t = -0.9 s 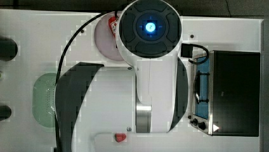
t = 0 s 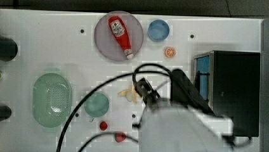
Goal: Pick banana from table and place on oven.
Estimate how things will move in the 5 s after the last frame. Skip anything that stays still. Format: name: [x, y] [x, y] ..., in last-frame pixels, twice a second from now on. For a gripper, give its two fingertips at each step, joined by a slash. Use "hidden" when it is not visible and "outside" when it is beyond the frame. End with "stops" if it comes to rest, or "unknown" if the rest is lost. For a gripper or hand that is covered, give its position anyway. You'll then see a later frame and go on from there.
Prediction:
peeled yellow banana: [130, 94] [130, 94] [130, 94] [130, 94] [130, 94] [132, 93] [138, 87] [163, 84] [188, 82] [208, 80] hidden
gripper: [166, 116]/[147, 88] [151, 102]/[137, 84] [150, 96]/[139, 81] [148, 96]/[137, 82] [141, 100]/[131, 88] [140, 95]/[136, 90] [139, 90]/[134, 84] [142, 93]/[136, 85] [174, 83]/[168, 72] [233, 91]/[227, 84] [248, 111]/[241, 104]

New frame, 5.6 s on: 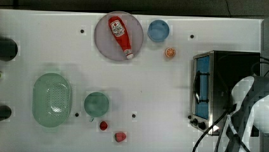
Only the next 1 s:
gripper: [261, 103]/[243, 88] [265, 106]/[242, 91] [249, 110]/[221, 89]

